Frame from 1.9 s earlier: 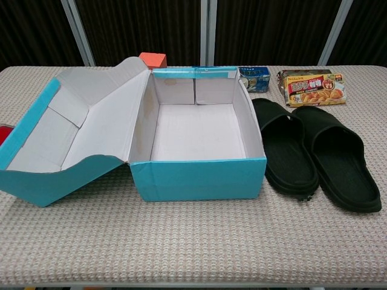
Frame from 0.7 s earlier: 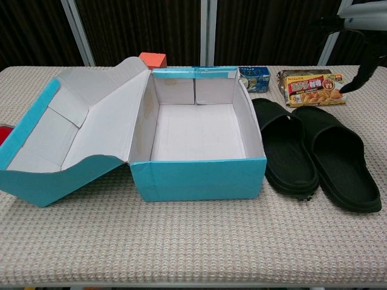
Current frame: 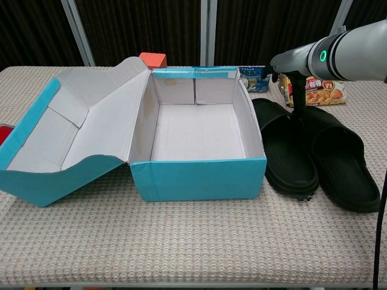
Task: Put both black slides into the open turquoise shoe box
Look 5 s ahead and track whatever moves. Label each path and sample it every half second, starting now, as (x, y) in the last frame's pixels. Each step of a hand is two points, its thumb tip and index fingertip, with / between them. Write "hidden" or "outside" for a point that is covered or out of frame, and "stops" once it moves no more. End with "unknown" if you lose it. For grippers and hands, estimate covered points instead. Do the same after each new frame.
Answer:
black slide sandal: (285, 148) (285, 148) (285, 148) (284, 148) (283, 147) (283, 147) (282, 146) (281, 139) (287, 118) (301, 79) (285, 62)
five-fingered robot hand: (294, 118)/(262, 77) (288, 122)/(256, 87) (280, 123)/(250, 94) (275, 121)/(248, 92) (276, 118)/(248, 92) (278, 118)/(251, 95) (272, 117)/(249, 95) (269, 110)/(249, 91) (285, 86)/(259, 69) (311, 41)/(279, 20) (298, 27)/(271, 6)

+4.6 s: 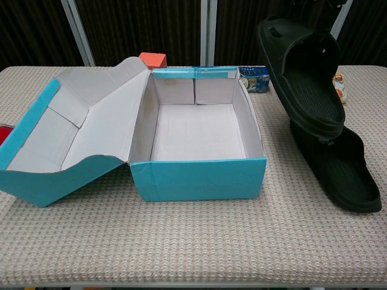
black slide sandal: (303, 77) (279, 56) (229, 69) (187, 85) (166, 91) (157, 104) (161, 108) (170, 113) (172, 121) (170, 125) (170, 126)
five-fingered robot hand: (314, 40)/(284, 18) (292, 22)/(266, 2) (240, 41)/(220, 13) (201, 64)/(183, 25) (184, 73)/(167, 35) (177, 92)/(161, 55) (181, 103)/(166, 66) (190, 110)/(175, 73) (192, 113)/(174, 78) (188, 116)/(169, 70) (201, 94)/(179, 32)

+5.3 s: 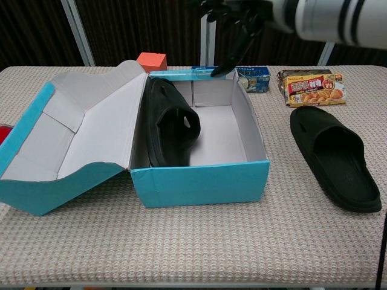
black slide sandal: (336, 159) (336, 159) (336, 159) (336, 159) (336, 159) (336, 159) (337, 161) (337, 161) (337, 163) (332, 159) (314, 126)
five-fingered robot hand: (212, 75)/(189, 6) (318, 74)/(296, 21) (343, 113)/(306, 67) (342, 131)/(296, 95) (341, 135)/(297, 101) (338, 136)/(295, 103) (341, 137)/(299, 106) (339, 135)/(301, 109) (338, 133)/(306, 109) (333, 131)/(303, 108) (327, 99)/(299, 68)

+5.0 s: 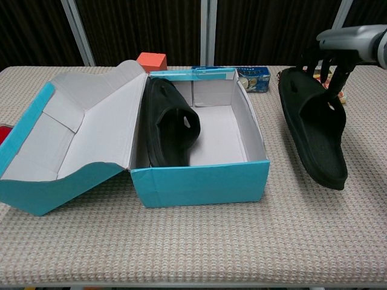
black slide sandal: (170, 126) (170, 126) (170, 126) (170, 126) (170, 127) (171, 127) (172, 131) stops
black slide sandal: (314, 126) (316, 60) (260, 76) (231, 84) (224, 96) (224, 108) (222, 117) (220, 123) (220, 124) stops
five-fingered robot hand: (327, 99)/(299, 68) (347, 28)/(320, 0) (284, 51)/(260, 13) (254, 58)/(230, 24) (245, 71)/(221, 40) (243, 83)/(218, 53) (239, 94)/(212, 59) (230, 93)/(205, 53) (217, 66)/(200, 31) (185, 91)/(169, 40) (187, 101)/(171, 45)

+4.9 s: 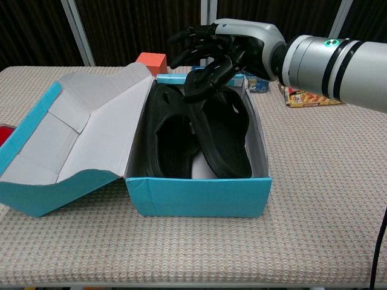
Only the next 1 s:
black slide sandal: (220, 124) (223, 130) (224, 133)
five-fingered robot hand: (184, 99)/(168, 42) (199, 109)/(182, 58) (211, 77)/(194, 32)

